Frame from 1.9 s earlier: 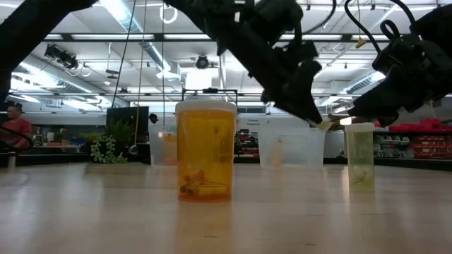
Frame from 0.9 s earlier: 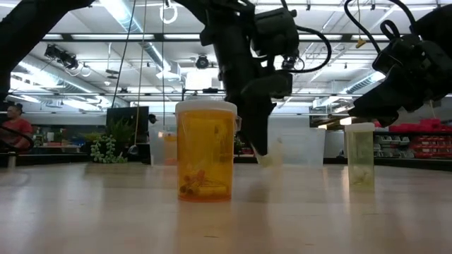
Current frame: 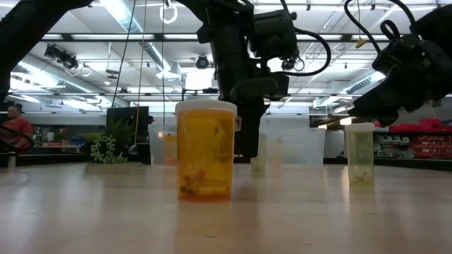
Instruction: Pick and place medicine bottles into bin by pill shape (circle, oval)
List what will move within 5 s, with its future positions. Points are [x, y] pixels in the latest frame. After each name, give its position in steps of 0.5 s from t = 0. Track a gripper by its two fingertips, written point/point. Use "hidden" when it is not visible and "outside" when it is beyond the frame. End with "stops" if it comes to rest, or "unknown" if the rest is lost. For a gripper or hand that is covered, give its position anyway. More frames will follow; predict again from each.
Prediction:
robot's left gripper: [248, 158]/[254, 158] [219, 134]/[219, 135] [221, 89]/[218, 90] [194, 74]/[192, 75] [220, 5]/[219, 5] [228, 16]/[228, 16] [221, 11]/[221, 11] outside outside outside outside
robot's right gripper: [353, 106]/[347, 115] [353, 106]/[347, 115] [353, 106]/[347, 115] [353, 108]/[348, 117] [354, 109]/[348, 117] [346, 94]/[341, 102] [347, 29]/[337, 44] [296, 14]/[291, 27] [250, 26]/[249, 37] [237, 18]/[238, 31] [218, 36]/[221, 45]

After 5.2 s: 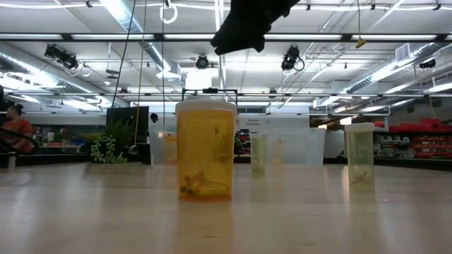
small pale yellow pill bottle: [258, 154] [258, 154] [258, 154] [258, 154] [258, 154] [258, 154] [258, 154] [256, 138] [249, 114] [254, 113] [262, 109]
robot's right gripper: [213, 45]/[216, 53] [218, 82]/[221, 87] [231, 110]/[233, 113] [237, 118]/[239, 120] [245, 130]/[245, 131] [251, 140]/[251, 140] [252, 141]/[252, 141] [249, 125]/[249, 126] [243, 104]/[244, 105] [248, 108]/[251, 109] [257, 97]/[260, 98]

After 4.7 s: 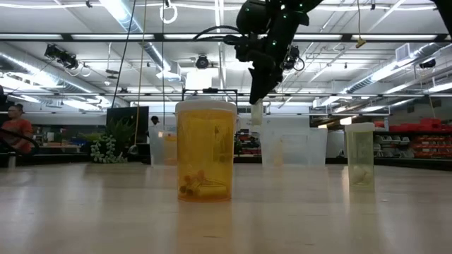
small pale yellow pill bottle: [256, 111] [266, 108] [276, 125] [287, 141] [292, 149] stops
robot's right gripper: [251, 103]/[254, 104] [261, 100]/[264, 101] [274, 118]/[278, 118] [284, 136]/[288, 135] [291, 145]/[296, 144] [291, 146]/[297, 145] [274, 129]/[280, 129] [250, 105]/[256, 107] [240, 90]/[244, 93] [240, 65]/[241, 75] [273, 49]/[267, 65]

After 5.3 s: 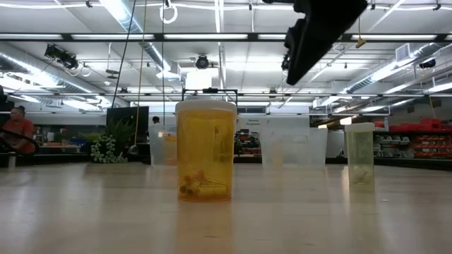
yellow-green pill bottle with white cap: [360, 156] [360, 156] [360, 156] [360, 156] [360, 156] [360, 156] [358, 157] [351, 145] [332, 122] [307, 94] [299, 90]
robot's right gripper: [298, 72]/[290, 85] [326, 113]/[316, 117] [350, 120]/[333, 126] [354, 116]/[334, 118] [352, 116]/[335, 119] [366, 140]/[348, 138] [357, 141]/[344, 139] [352, 141]/[344, 140] [324, 107]/[320, 109] [304, 82]/[301, 84] [290, 81]/[288, 82]

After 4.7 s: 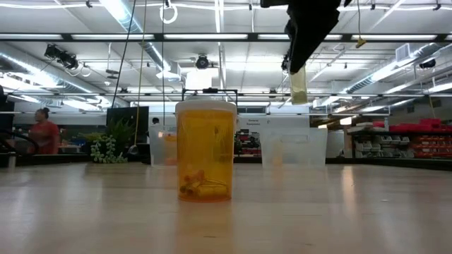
yellow-green pill bottle with white cap: [297, 83] [299, 94] [300, 102] [301, 107] [299, 112] [295, 119] [297, 129] [300, 141] stops
robot's right gripper: [294, 73]/[291, 75] [292, 86]/[290, 86] [297, 97]/[296, 96] [296, 103]/[297, 101] [292, 105]/[294, 104] [287, 110]/[289, 109] [294, 128]/[295, 127] [297, 138]/[299, 138] [294, 138]/[295, 138] stops

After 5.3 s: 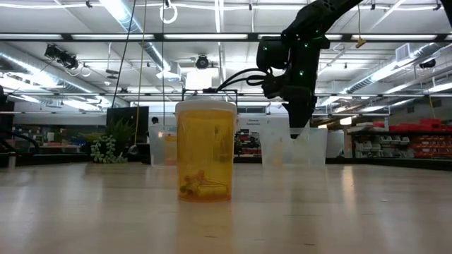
robot's right gripper: [292, 138]/[295, 138] [292, 138]/[294, 138] [291, 137]/[294, 138] [287, 137]/[291, 137] [287, 137]/[290, 136] [286, 137]/[290, 135] [286, 137]/[290, 135] [276, 126]/[280, 125] [245, 85]/[249, 87] [221, 50]/[225, 57] [189, 30]/[195, 45]

